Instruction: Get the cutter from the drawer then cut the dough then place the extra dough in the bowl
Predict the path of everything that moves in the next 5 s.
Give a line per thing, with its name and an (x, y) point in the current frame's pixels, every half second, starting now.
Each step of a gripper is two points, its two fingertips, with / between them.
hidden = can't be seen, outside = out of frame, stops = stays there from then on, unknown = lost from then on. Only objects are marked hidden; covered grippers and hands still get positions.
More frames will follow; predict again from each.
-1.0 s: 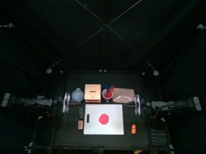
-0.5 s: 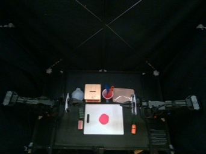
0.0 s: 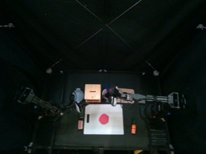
wooden drawer with red front: (92, 95) (92, 95) (92, 95) (92, 95) (92, 95) (92, 95) (92, 95) (92, 95) (92, 96) (92, 99) (92, 101)
left gripper: (88, 104)/(88, 104) (92, 105)/(91, 105) (94, 107)/(93, 106) (94, 105)/(92, 104) (93, 104)/(91, 103) (93, 103)/(91, 102) (93, 103)/(91, 102) (93, 103)/(92, 102) (92, 104)/(91, 104) (93, 107)/(92, 106) (93, 109)/(92, 108)
right gripper: (103, 98)/(103, 96) (94, 97)/(95, 95) stops

